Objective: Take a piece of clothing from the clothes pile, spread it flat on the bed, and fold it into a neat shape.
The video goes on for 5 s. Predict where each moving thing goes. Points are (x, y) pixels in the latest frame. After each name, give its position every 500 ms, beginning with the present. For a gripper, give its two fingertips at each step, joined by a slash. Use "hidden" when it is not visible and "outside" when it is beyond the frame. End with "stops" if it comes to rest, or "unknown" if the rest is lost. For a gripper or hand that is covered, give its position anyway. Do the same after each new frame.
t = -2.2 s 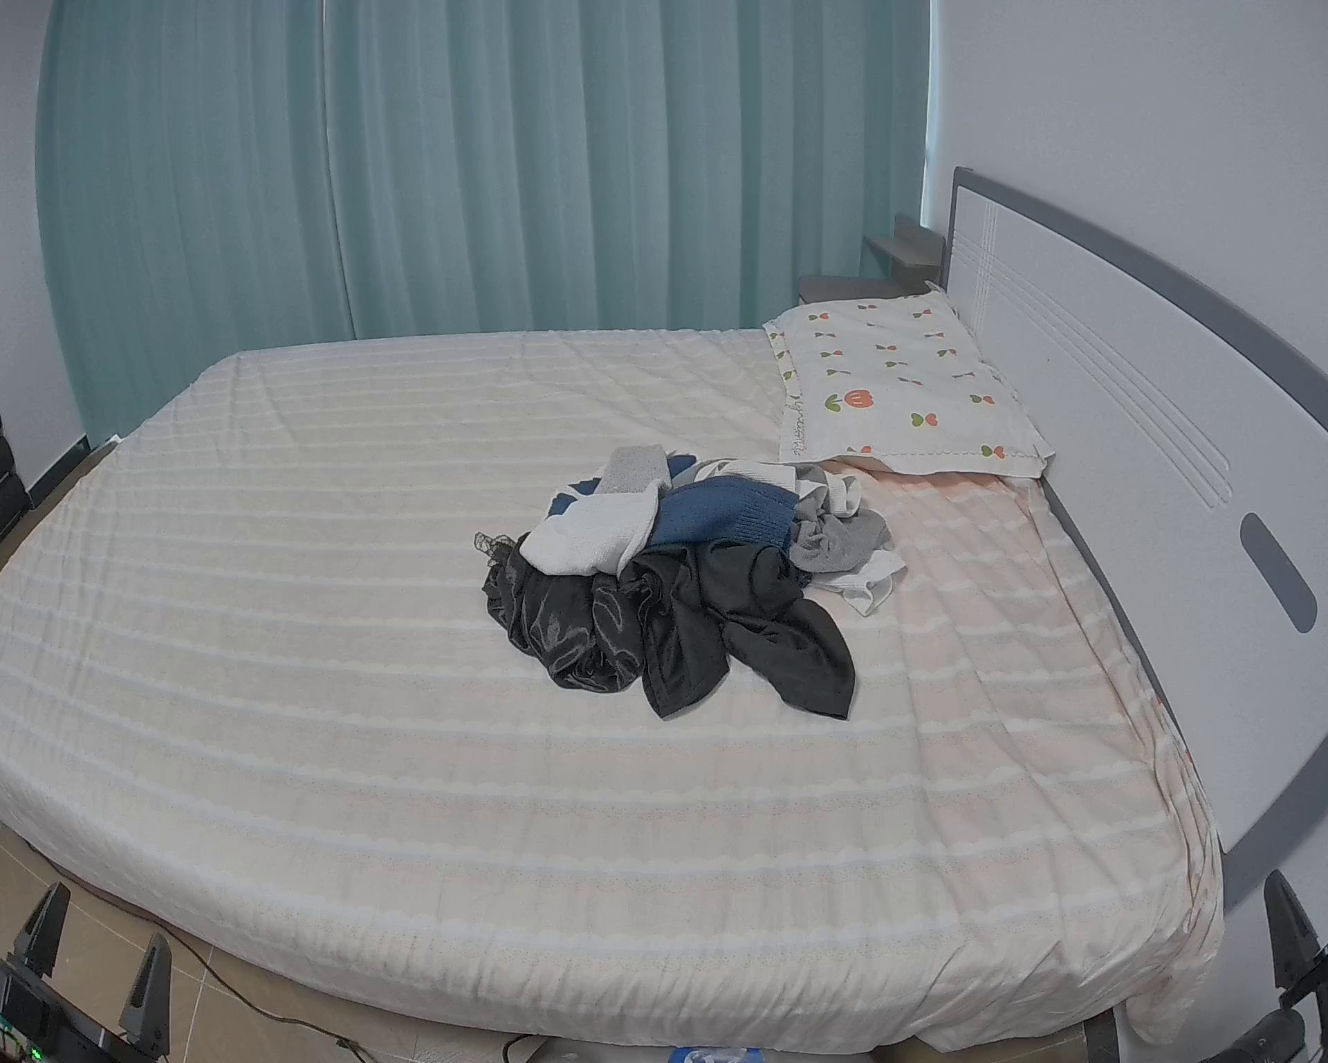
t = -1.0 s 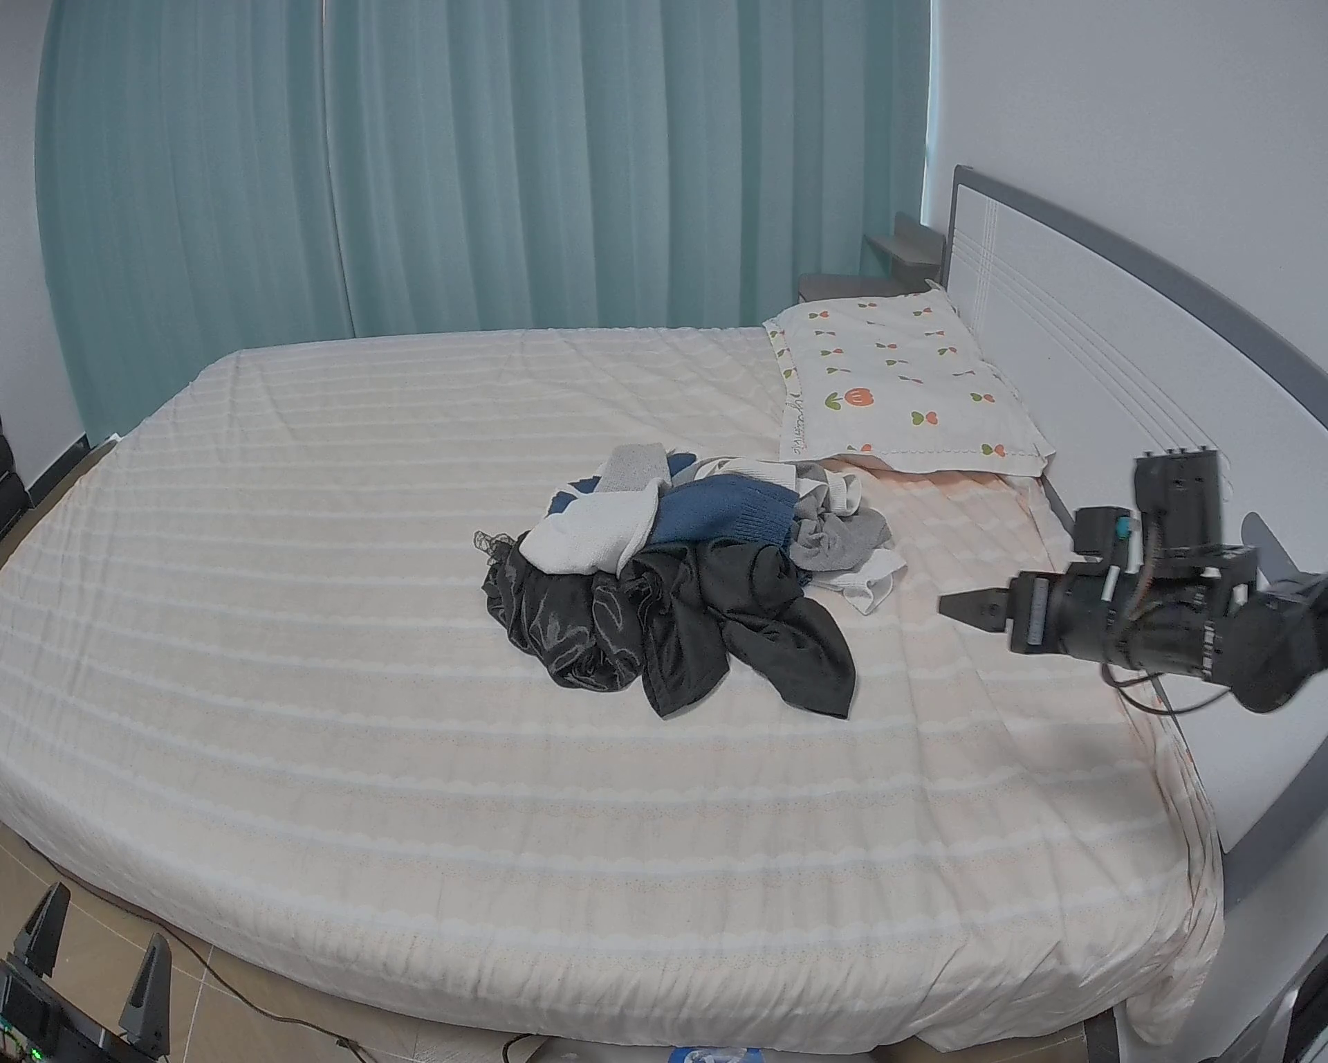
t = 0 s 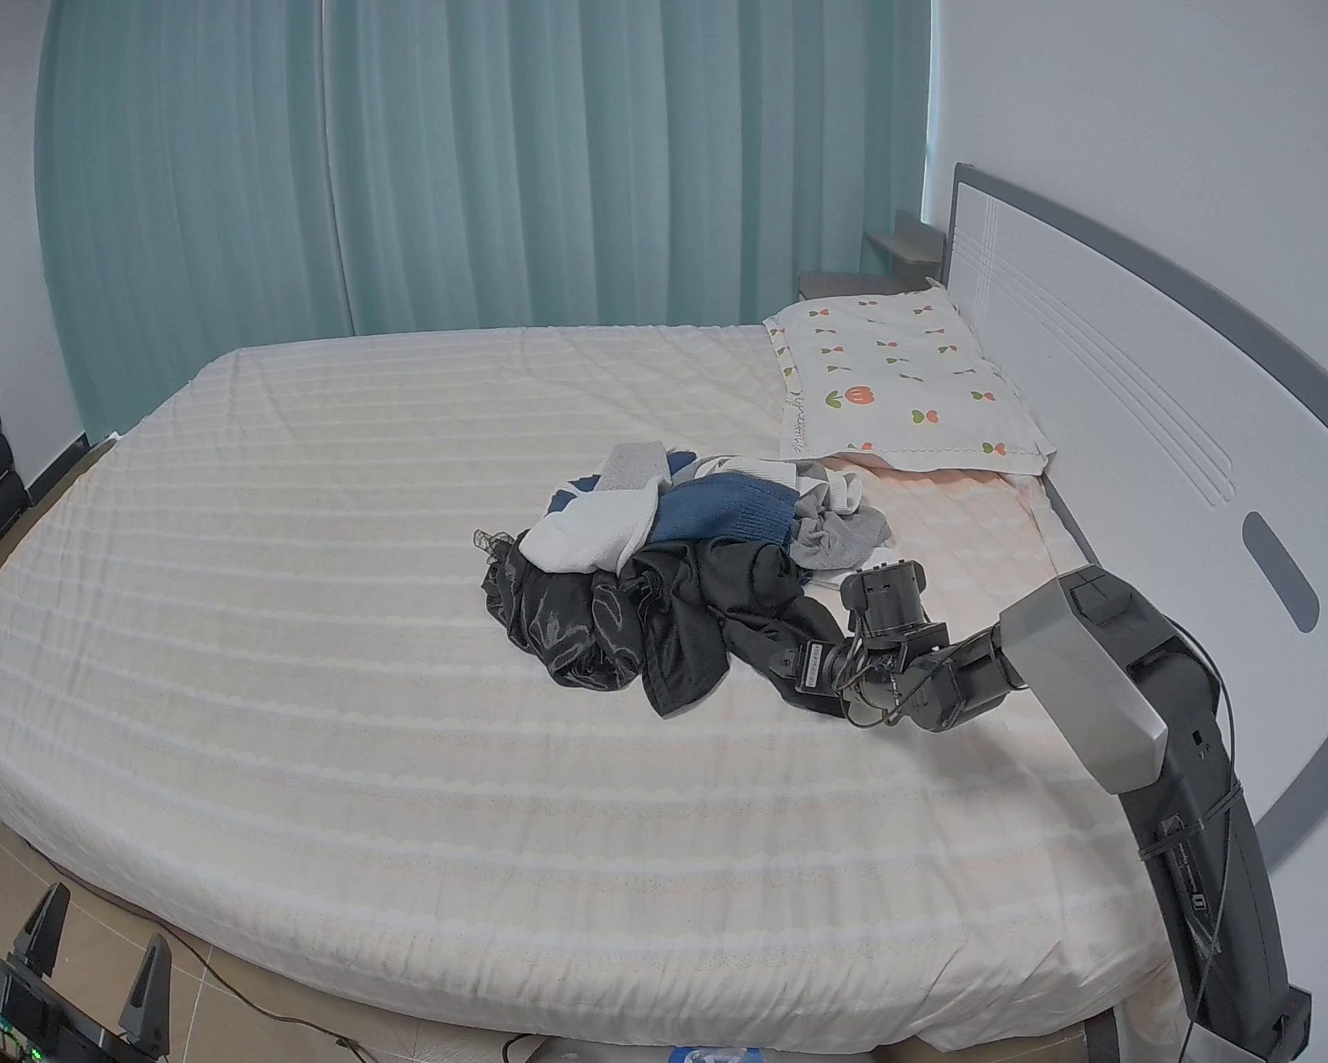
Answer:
black T-shirt: (735, 617) (742, 625) (750, 634) (784, 670) (811, 695) (816, 699) (817, 702) (820, 706) (820, 708) (820, 708) (802, 707)
robot's left gripper: (65, 887)/(159, 937) (65, 887)/(159, 937) (65, 887)/(159, 937) (63, 884)/(160, 938) (15, 769)/(103, 828) (181, 694)/(275, 710) (406, 674)/(503, 642) (589, 691)/(671, 651) (640, 704)/(715, 663) (664, 696)/(713, 664) (648, 693)/(653, 690)
robot's right gripper: (783, 651)/(857, 663) (791, 653)/(808, 655) (830, 686)/(835, 688) (898, 750)/(901, 751) (943, 788)/(946, 791) (939, 790)/(942, 793) (946, 802)/(949, 804) (957, 817)/(960, 819) (956, 821)/(959, 823) (954, 826)/(957, 828) (954, 813)/(957, 816)

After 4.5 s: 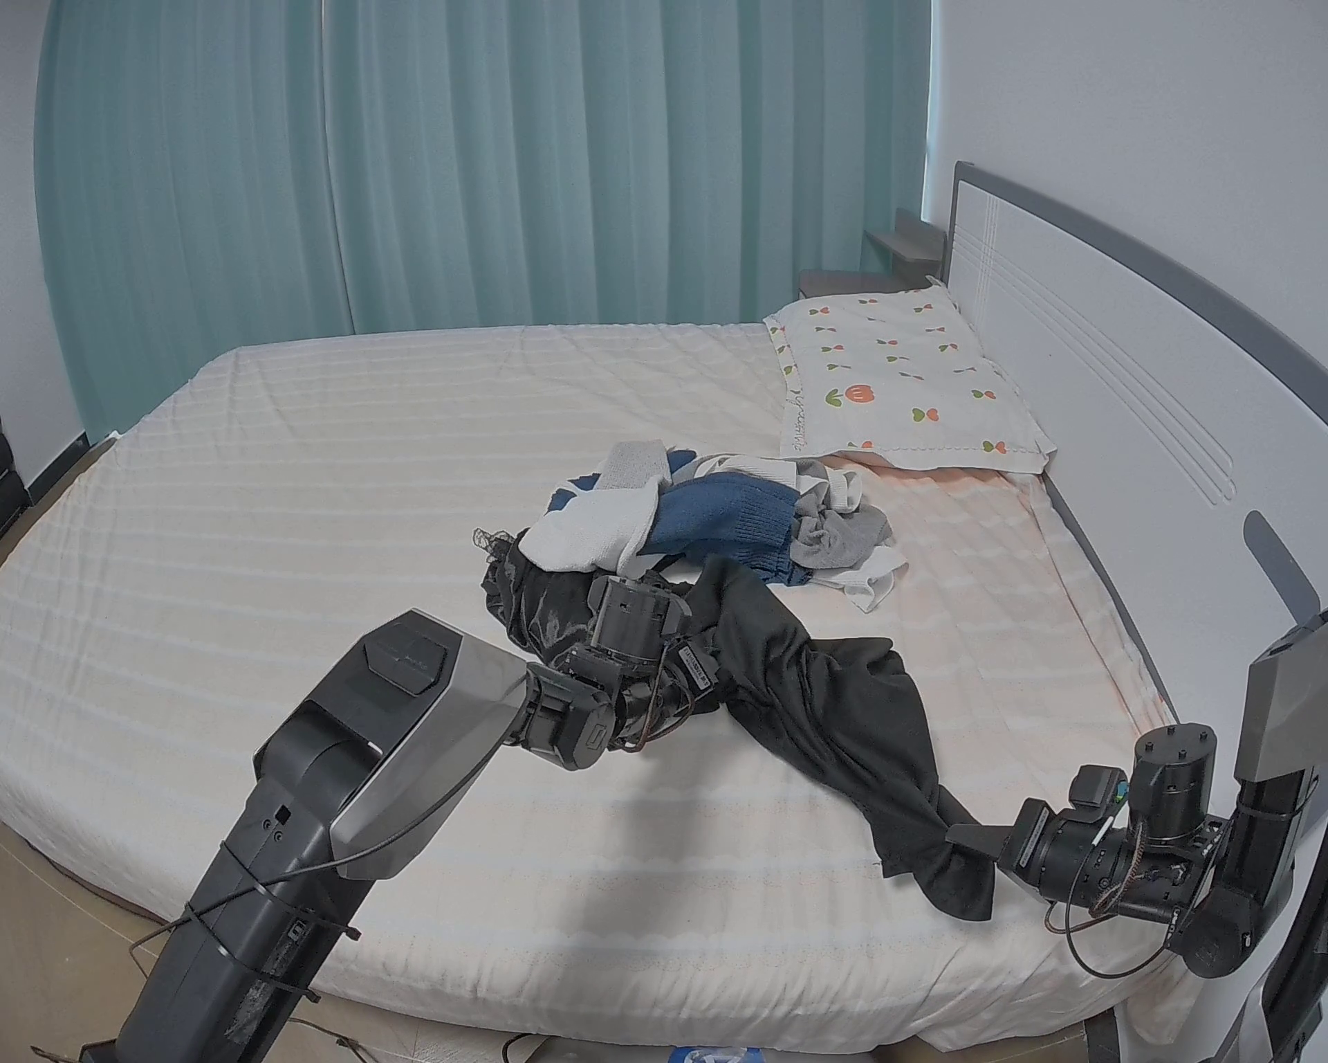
black T-shirt: (820, 708) (802, 707) (785, 706) (760, 715) (730, 731) (730, 729) (739, 730) (748, 738) (751, 746) stops
robot's left gripper: (664, 696)/(713, 664) (648, 693)/(653, 690) (566, 645)/(571, 641) (496, 689)/(500, 684) (483, 688)/(486, 681) (479, 691)/(482, 685) (475, 685)/(478, 678) (465, 666)/(467, 659) stops
robot's right gripper: (954, 826)/(957, 828) (954, 813)/(957, 816) (960, 638)/(962, 641) (940, 650)/(942, 653) (937, 665)/(939, 668) (939, 657)/(941, 660) (944, 650)/(946, 653) (950, 628)/(952, 631) stops

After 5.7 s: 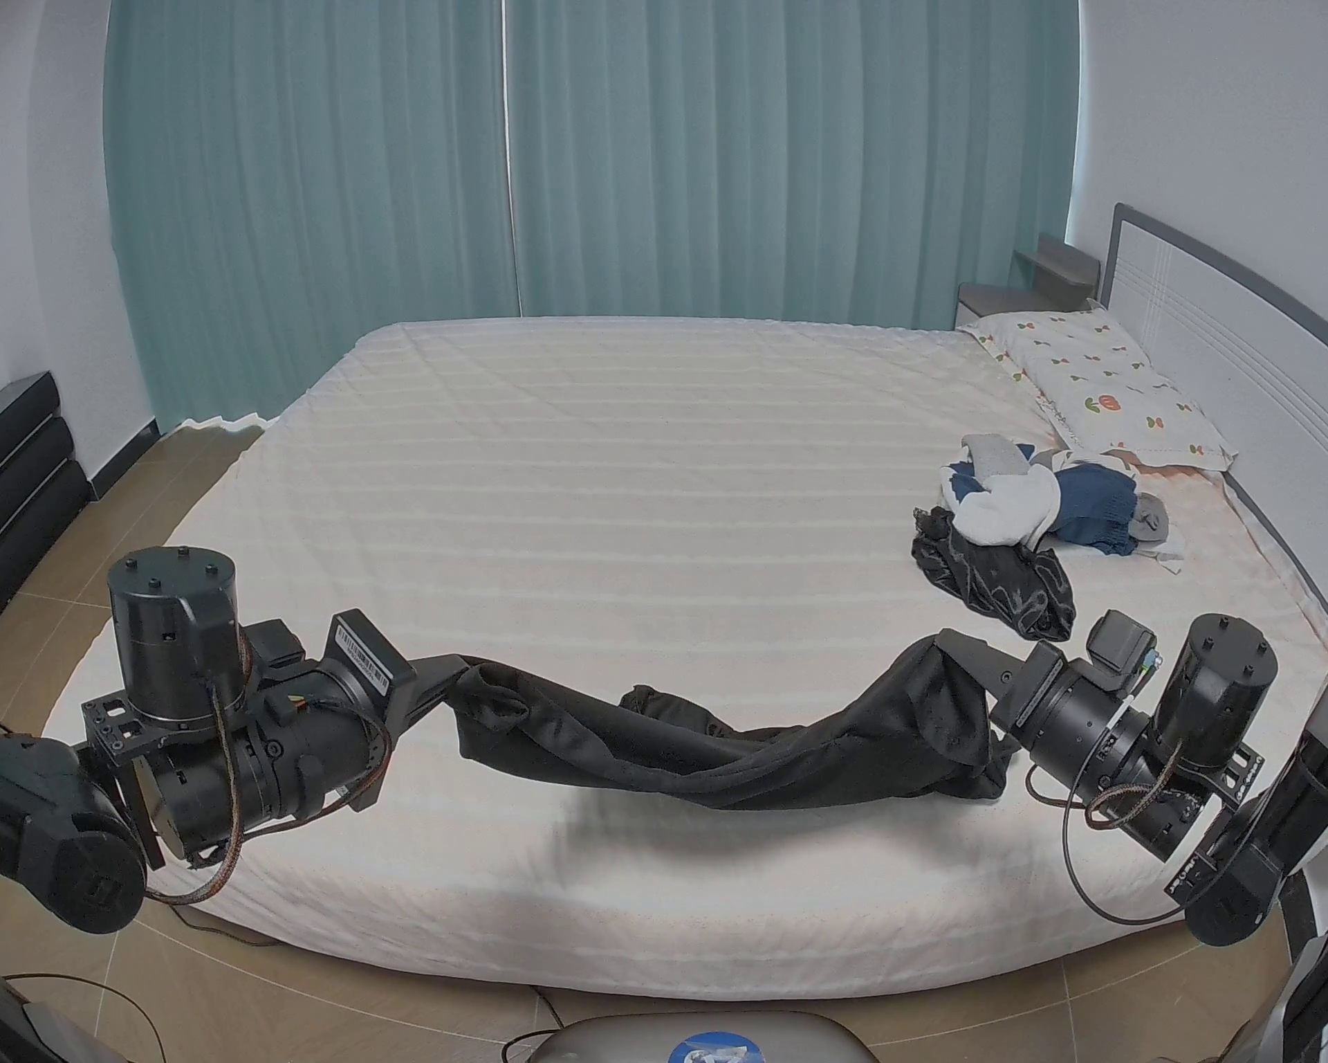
black T-shirt: (751, 752) (755, 747) (784, 752) (768, 611) (754, 599) (741, 635) (733, 670) (733, 706) (733, 741) (733, 756) (735, 756)
robot's left gripper: (462, 672)/(465, 666) (484, 712)/(487, 706) (470, 651)/(473, 643) (429, 464)/(432, 455) (470, 448)/(472, 441) (504, 459)/(506, 453) (523, 475)/(525, 470) (539, 490)/(543, 481) (499, 554)/(535, 473) (475, 635)/(519, 556) (469, 704)/(517, 621)
robot's right gripper: (949, 629)/(951, 631) (978, 655)/(980, 657) (1064, 579)/(1065, 582) (1158, 173)/(1159, 180) (1022, 194)/(1024, 199) (962, 259)/(964, 263) (955, 330)/(958, 333) (947, 381)/(956, 391) (914, 436)/(971, 478) (913, 542)/(976, 574) (942, 574)/(1002, 613)

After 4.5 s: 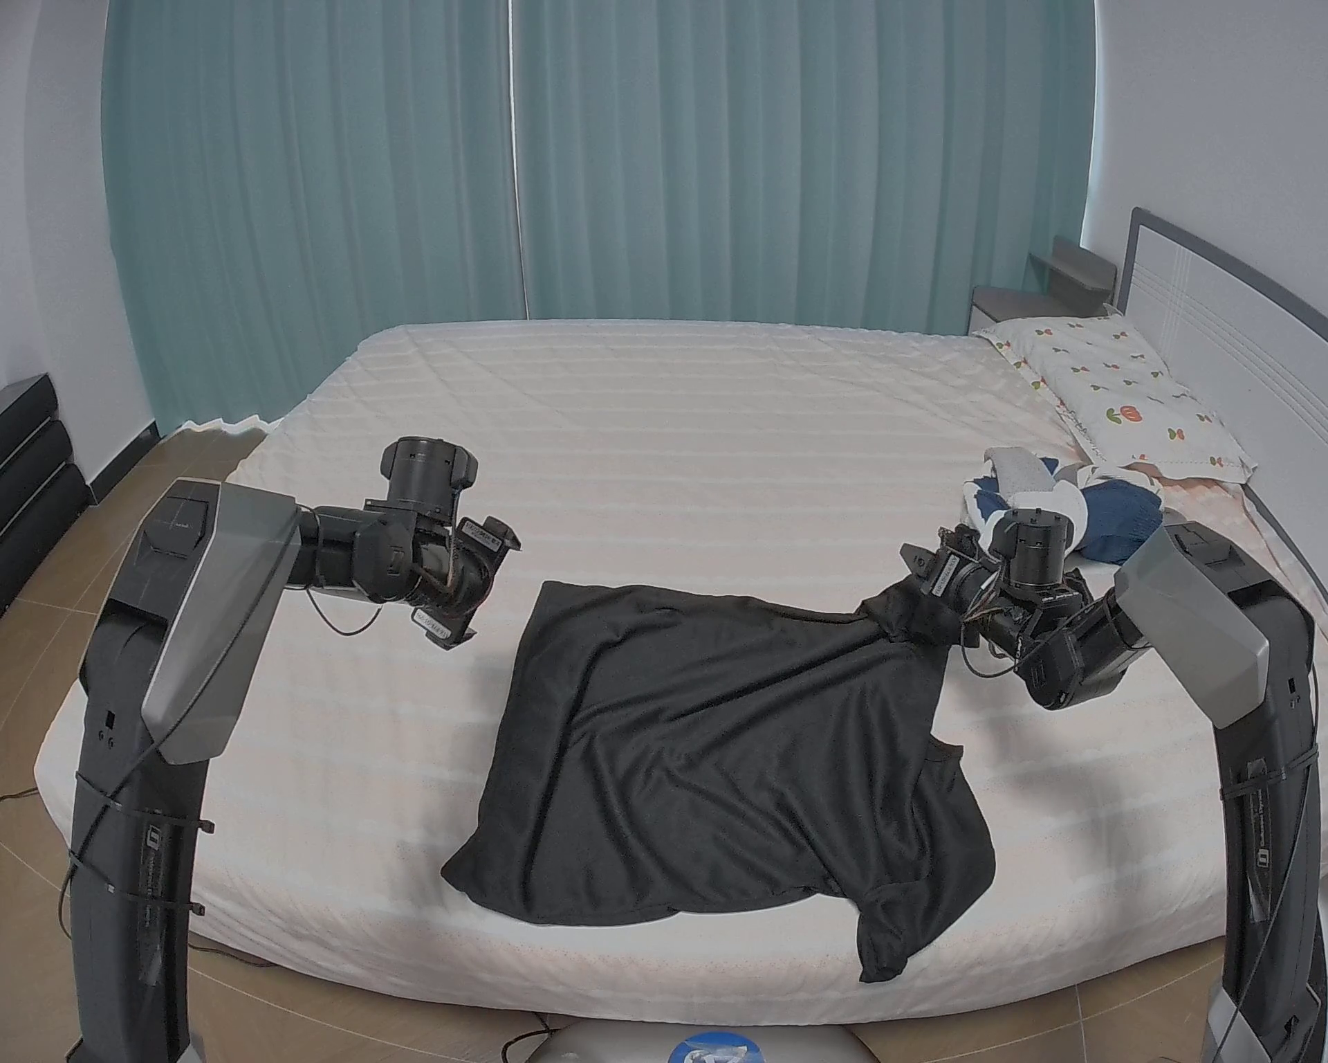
black T-shirt: (733, 756) (735, 756) (736, 757) (737, 778) (737, 785) (737, 785) (737, 785) (731, 796) (708, 804) (689, 807) (686, 806)
robot's left gripper: (475, 629)/(518, 550) (470, 699)/(518, 616) (463, 761)/(513, 670) (463, 787)/(511, 695) (456, 830)/(522, 759) (442, 883)/(523, 833) (446, 893)/(507, 862) (427, 916)/(432, 915) (353, 911)/(358, 910) (319, 900)/(325, 898) (312, 887)/(317, 885)
robot's right gripper: (911, 542)/(975, 574) (938, 567)/(998, 605) (993, 681)/(1043, 737) (989, 728)/(1032, 783) (985, 748)/(1029, 803) (985, 752)/(1029, 805) (985, 750)/(1029, 804) (987, 756)/(1033, 807) (967, 809)/(1020, 849) (940, 831)/(997, 866) (944, 857)/(964, 868)

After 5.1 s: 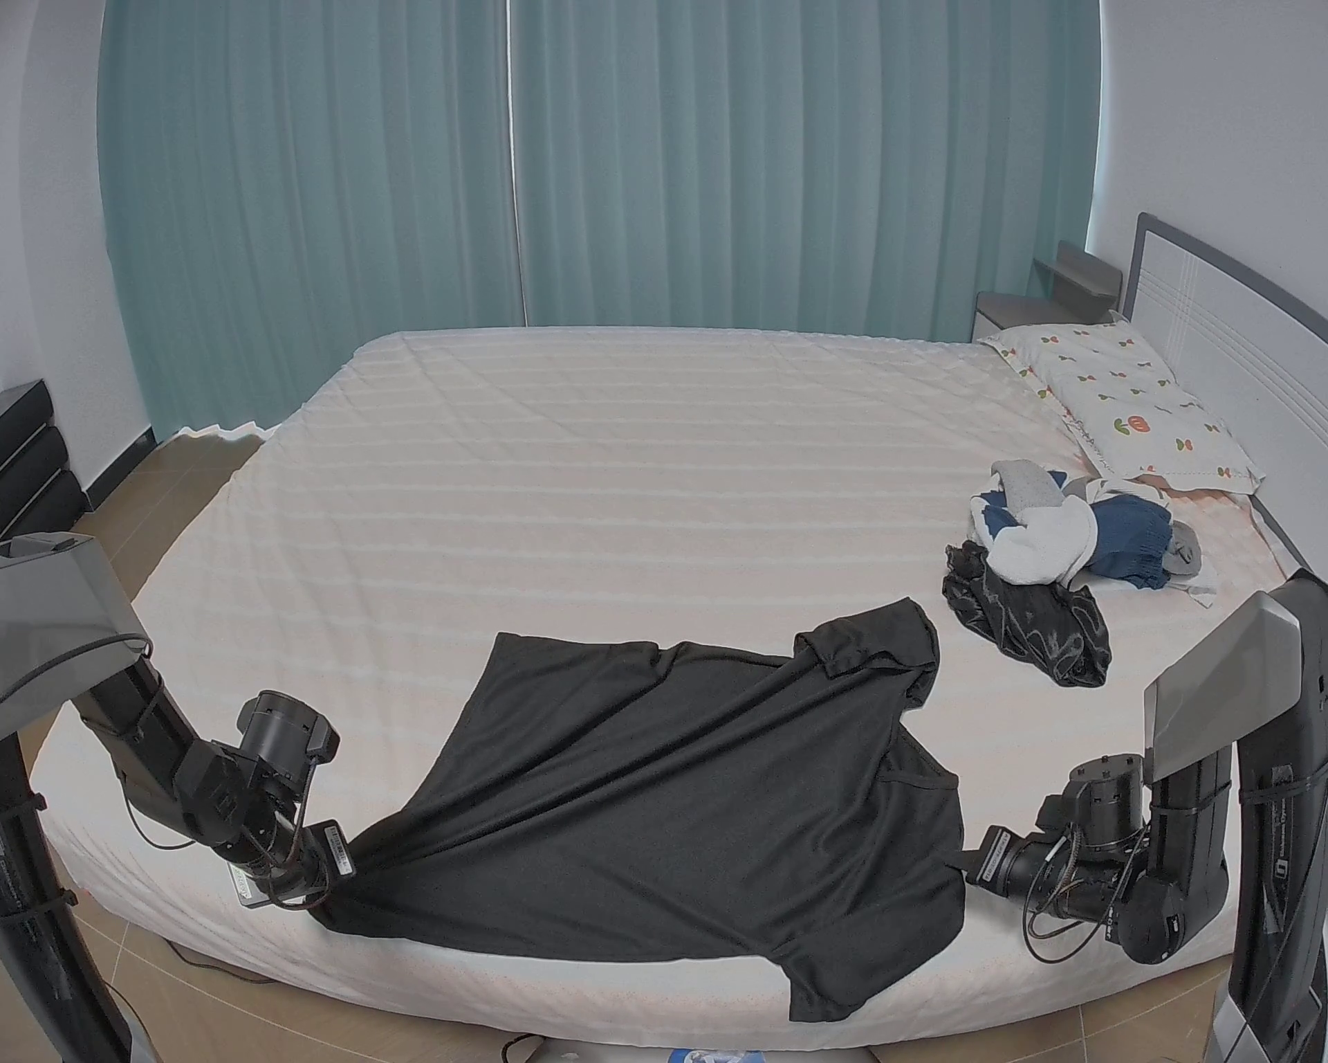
black T-shirt: (685, 806) (683, 777) (685, 764) (685, 764) (685, 764) (690, 774) (706, 803) (708, 820) stops
robot's left gripper: (314, 883)/(319, 882) (326, 833)/(331, 831) (341, 818)/(345, 816) (343, 826)/(347, 823) (343, 828)/(347, 826) (342, 840)/(347, 838) (348, 892)/(353, 891) (368, 948)/(374, 947) (327, 949)/(425, 940) (362, 893)/(445, 846) (378, 857)/(446, 792)
robot's right gripper: (953, 851)/(956, 853) (938, 740)/(941, 743) (893, 674)/(944, 713) (890, 774)/(944, 809) (852, 831)/(909, 849) (925, 865)/(929, 866) (1026, 907)/(1030, 907) (1068, 930)/(1072, 930) (1031, 901)/(1092, 902) (974, 745)/(1027, 776) (908, 720)/(965, 749)

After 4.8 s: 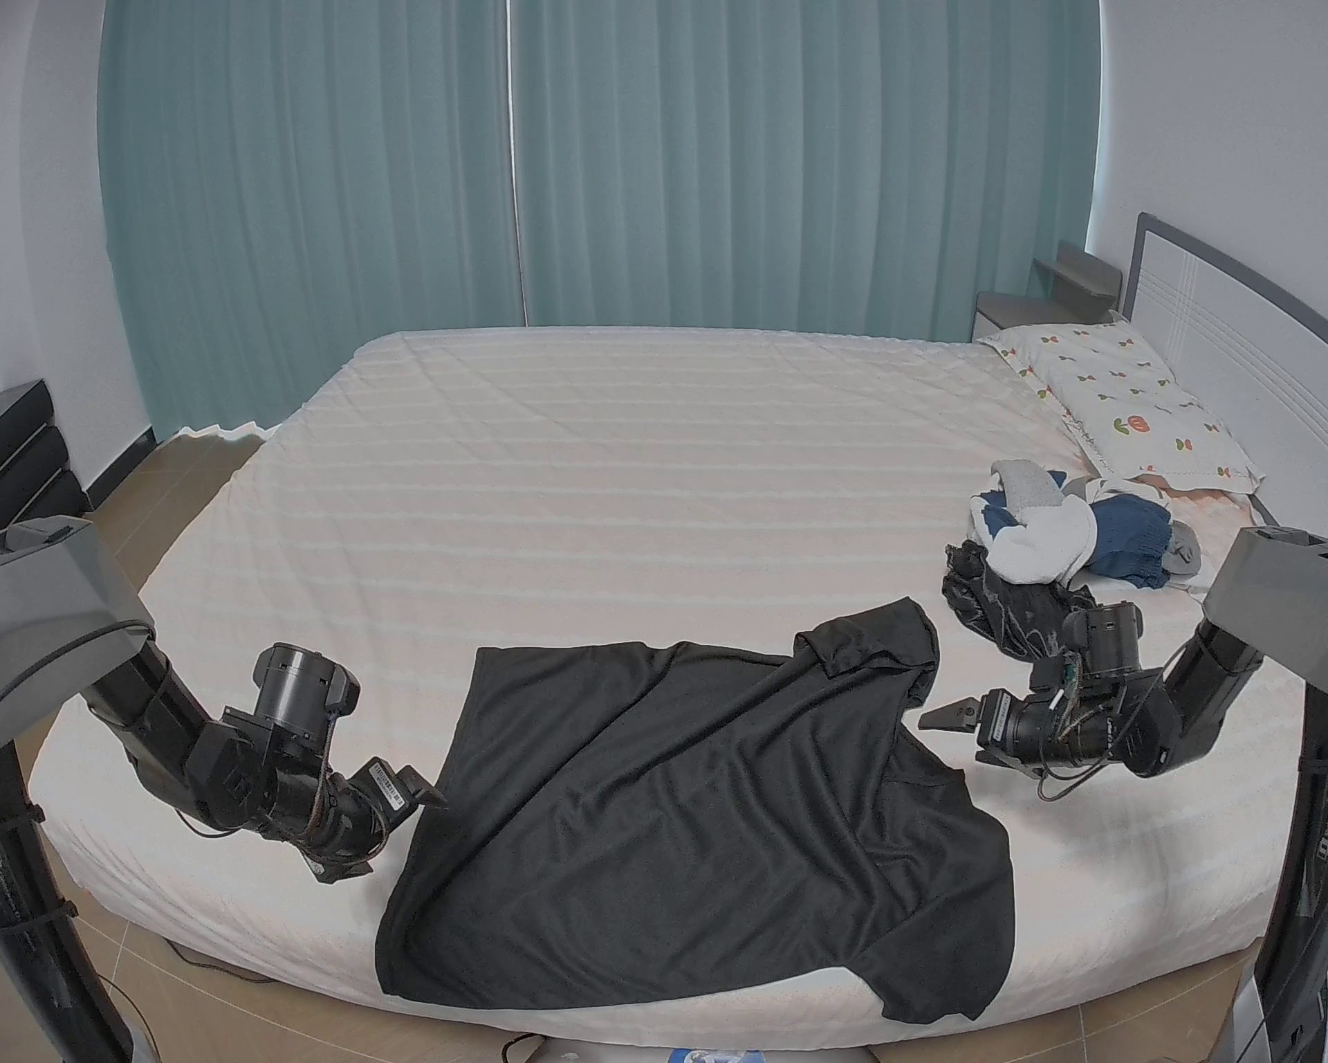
robot's left gripper: (372, 865)/(444, 803) (378, 858)/(446, 794) (375, 858)/(442, 794) (369, 851)/(434, 786) (369, 795)/(427, 722) (393, 720)/(448, 647) (450, 664)/(500, 595) (464, 656)/(507, 587) (472, 657)/(513, 590) (469, 660)/(515, 599) (490, 655)/(501, 641)
robot's right gripper: (925, 715)/(980, 748) (903, 741)/(957, 765) (965, 762)/(968, 764) (1028, 760)/(1031, 762) (1063, 785)/(1066, 787) (1044, 784)/(1082, 810) (1026, 767)/(1068, 812) (1020, 772)/(1062, 817) stops

